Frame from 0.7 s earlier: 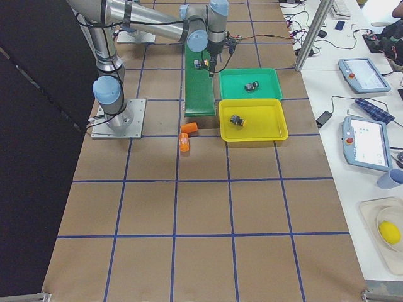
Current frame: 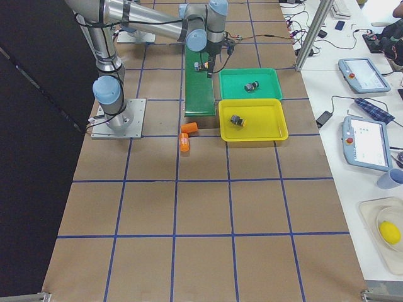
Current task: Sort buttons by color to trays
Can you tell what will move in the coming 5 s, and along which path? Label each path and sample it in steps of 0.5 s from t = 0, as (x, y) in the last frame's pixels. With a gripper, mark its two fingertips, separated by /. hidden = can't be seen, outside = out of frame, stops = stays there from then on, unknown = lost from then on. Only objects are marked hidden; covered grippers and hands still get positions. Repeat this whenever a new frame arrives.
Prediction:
yellow-capped push button: (201, 66) (201, 68) (201, 70) (201, 72) (201, 74) (209, 79) (221, 85) (234, 91) (240, 99) (242, 108) (242, 114)
robot's right gripper: (211, 68)/(209, 78) (209, 65)/(207, 75) (207, 62)/(206, 73) (204, 62)/(203, 74) (203, 68)/(202, 78) (203, 76)/(203, 79) (212, 73)/(211, 76) (234, 85)/(233, 89) (242, 97)/(242, 102) (230, 74)/(229, 85) (214, 62)/(212, 72)

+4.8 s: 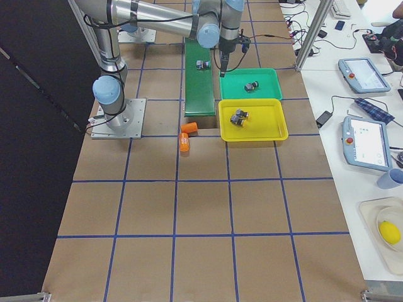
green-capped push button: (203, 65) (203, 67) (203, 69) (203, 72) (203, 74) (214, 79) (226, 85) (237, 91) stops
robot's right gripper: (219, 64)/(217, 74) (209, 60)/(207, 70) (205, 61)/(202, 72) (204, 64)/(201, 75) (203, 69)/(201, 77) (205, 72)/(204, 77) (221, 70)/(220, 74) (238, 75)/(236, 82) (232, 63)/(228, 74) (216, 47)/(212, 58) (212, 42)/(209, 54)

